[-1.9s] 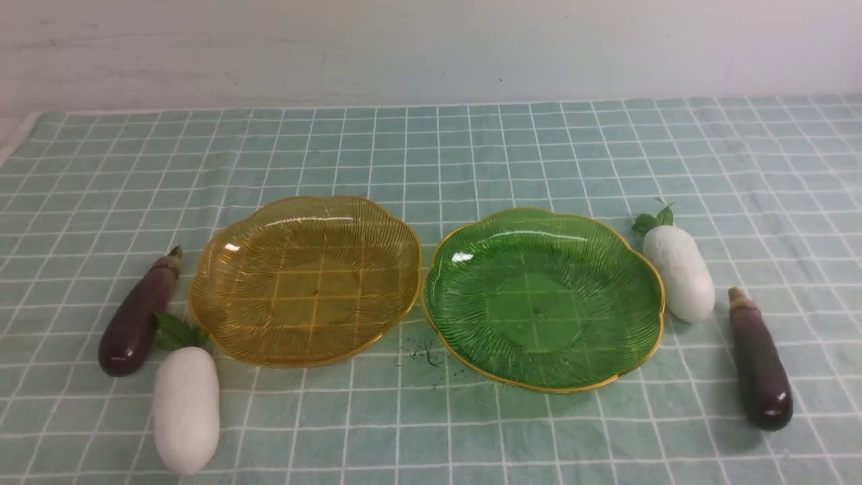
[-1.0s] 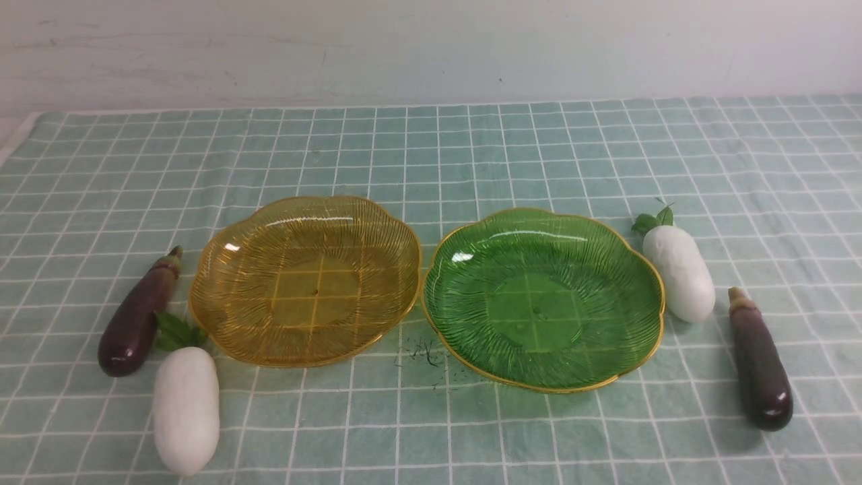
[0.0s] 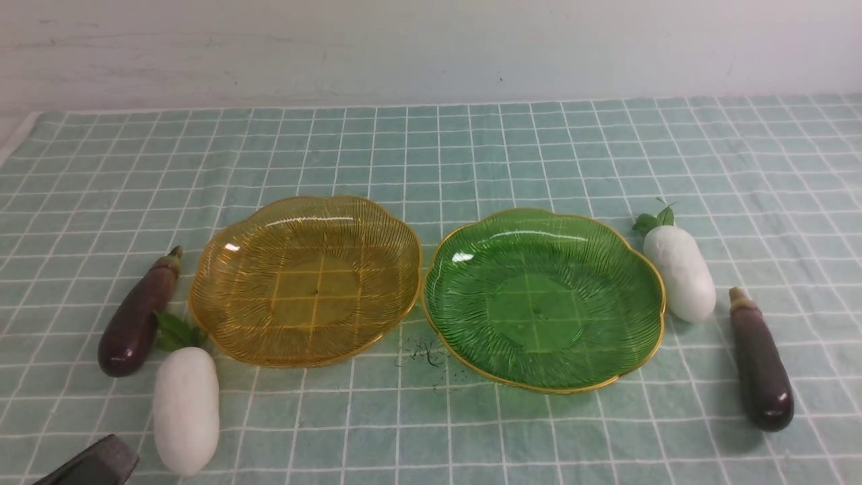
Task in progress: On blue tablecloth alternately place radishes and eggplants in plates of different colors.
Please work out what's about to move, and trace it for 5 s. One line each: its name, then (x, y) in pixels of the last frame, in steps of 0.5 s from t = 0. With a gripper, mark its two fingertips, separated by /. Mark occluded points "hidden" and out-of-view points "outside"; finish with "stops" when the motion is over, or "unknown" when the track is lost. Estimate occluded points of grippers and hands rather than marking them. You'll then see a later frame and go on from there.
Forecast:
dark purple eggplant: (761, 362) (761, 362) (761, 362) (788, 351) (663, 269) (584, 290) (563, 307) (561, 303) (583, 277) (596, 266) (597, 267)
green translucent plate: (543, 300) (543, 300) (543, 300) (543, 300) (543, 300) (543, 300) (543, 300) (547, 292) (546, 270) stops
robot's left gripper: (119, 453)/(119, 453) outside outside/(196, 479) outside/(196, 479) outside/(196, 479) outside/(196, 480) outside/(197, 482) outside stops
robot's right gripper: outside (826, 384)/(835, 384) (750, 368)/(813, 363) (759, 407)/(799, 403) (654, 295)/(690, 289) (578, 342)/(636, 325) (642, 237)/(709, 213) (645, 252)/(706, 249) (650, 260)/(696, 256) (655, 252)/(710, 249) (676, 256)/(735, 248)

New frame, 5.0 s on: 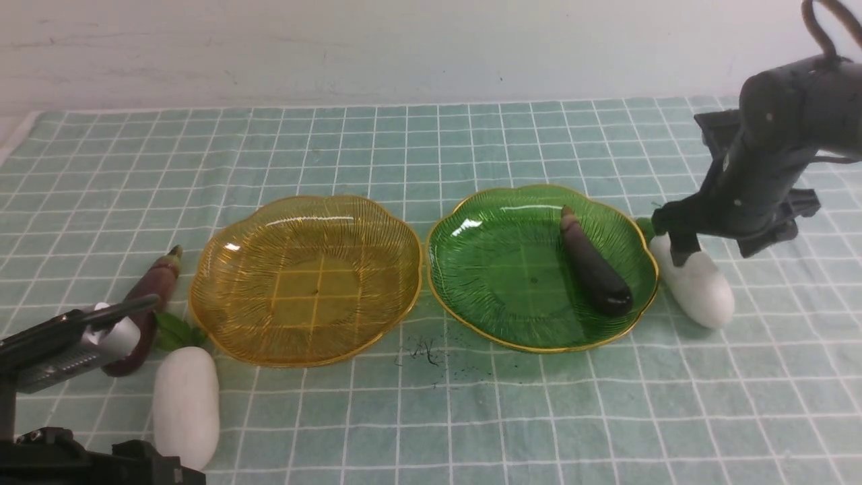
white radish with green leaves: (690, 276) (709, 283) (707, 257) (462, 204) (345, 267) (332, 273) stops
white radish with green leaves: (185, 401) (185, 401) (185, 401) (185, 401) (185, 401) (185, 401) (185, 401) (185, 401) (185, 401) (171, 374) (155, 341)
robot's left gripper: outside outside outside outside outside outside (155, 480)/(194, 468) (99, 431)/(143, 419) (128, 430)/(186, 411) (150, 430)/(206, 412) (149, 451)/(201, 437)
robot's right gripper: (682, 262)/(742, 254) (698, 306)/(758, 293) (717, 281)/(766, 266) (452, 226)/(495, 219) (348, 298)/(401, 278) (407, 198)/(451, 179) (616, 102)/(616, 102) (830, 284)/(830, 284) (857, 352)/(857, 352) stops

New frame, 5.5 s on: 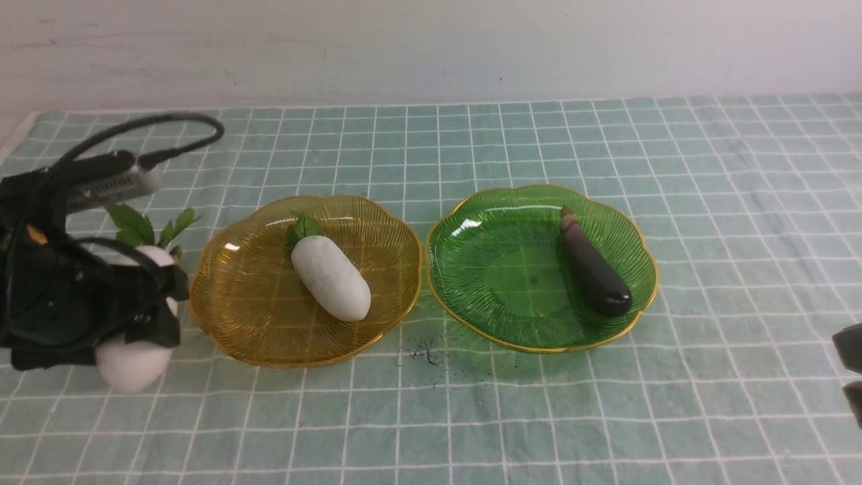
white radish with green leaves: (140, 311) (245, 283) (273, 297) stops
dark purple eggplant: hidden (137, 317) (137, 317) (137, 317) (111, 310) (166, 278) (342, 251) (499, 281) (531, 287) stops
robot's left gripper: (107, 357)/(166, 343) (239, 310)/(287, 300) (173, 261)/(239, 257) (72, 308)/(142, 299) (104, 348)/(159, 342) (44, 286)/(95, 281) (387, 275)/(426, 268) (501, 282)/(552, 274) (493, 235)/(534, 234) (513, 203)/(513, 203) (510, 169)/(510, 169)
robot's right gripper: (853, 347)/(853, 347) (846, 336)/(846, 336) (846, 336)/(846, 336) (846, 336)/(846, 336) (846, 336)/(846, 336) (846, 337)/(846, 337) outside outside outside outside outside

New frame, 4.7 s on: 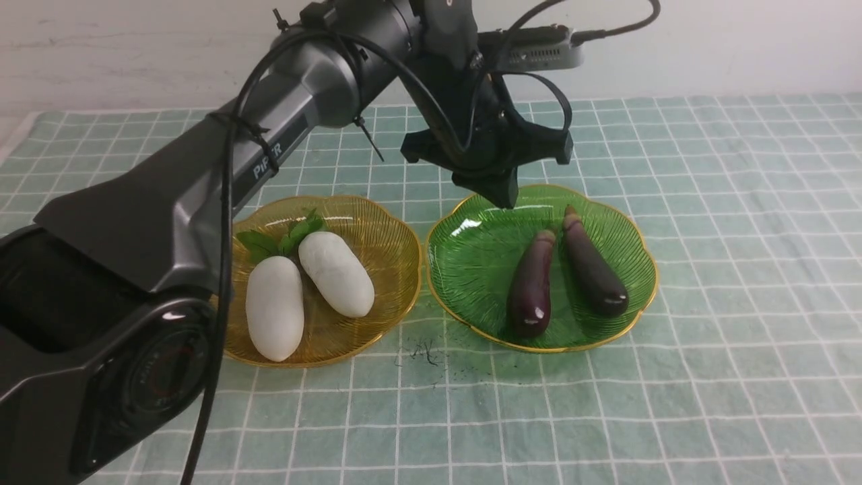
robot's left gripper: (513, 203)/(513, 203) (504, 135)/(504, 135) (440, 112)/(440, 112) (288, 138)/(288, 138) (137, 307)/(137, 307) (38, 437)/(38, 437) (99, 351)/(99, 351) (118, 352)/(118, 352) (104, 462)/(104, 462) outside outside

